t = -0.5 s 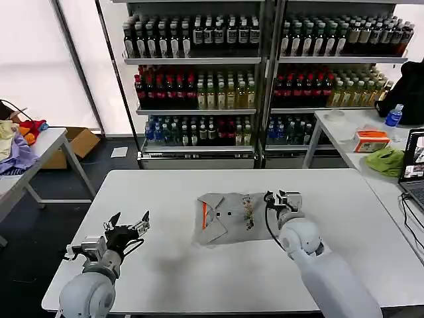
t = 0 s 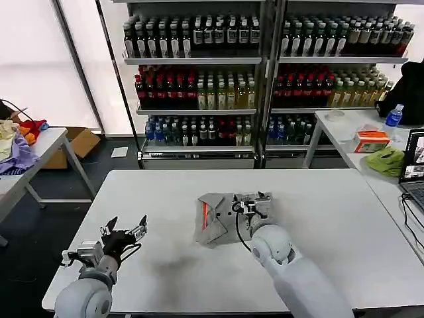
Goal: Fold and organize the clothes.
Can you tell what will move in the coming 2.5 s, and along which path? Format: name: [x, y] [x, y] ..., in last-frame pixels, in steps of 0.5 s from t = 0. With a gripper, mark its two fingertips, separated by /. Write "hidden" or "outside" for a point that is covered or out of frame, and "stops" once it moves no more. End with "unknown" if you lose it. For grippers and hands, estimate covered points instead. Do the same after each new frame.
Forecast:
robot's left gripper: [122, 216]/[146, 214] [122, 220]/[147, 219] [122, 222]/[147, 220] [119, 216]/[144, 214] [116, 210]/[141, 208] [113, 208]/[139, 206]
robot's right gripper: [235, 193]/[255, 190] [230, 202]/[250, 199] [231, 199]/[251, 198] [256, 193]/[278, 192] [285, 202]/[310, 203] [301, 201]/[328, 204]

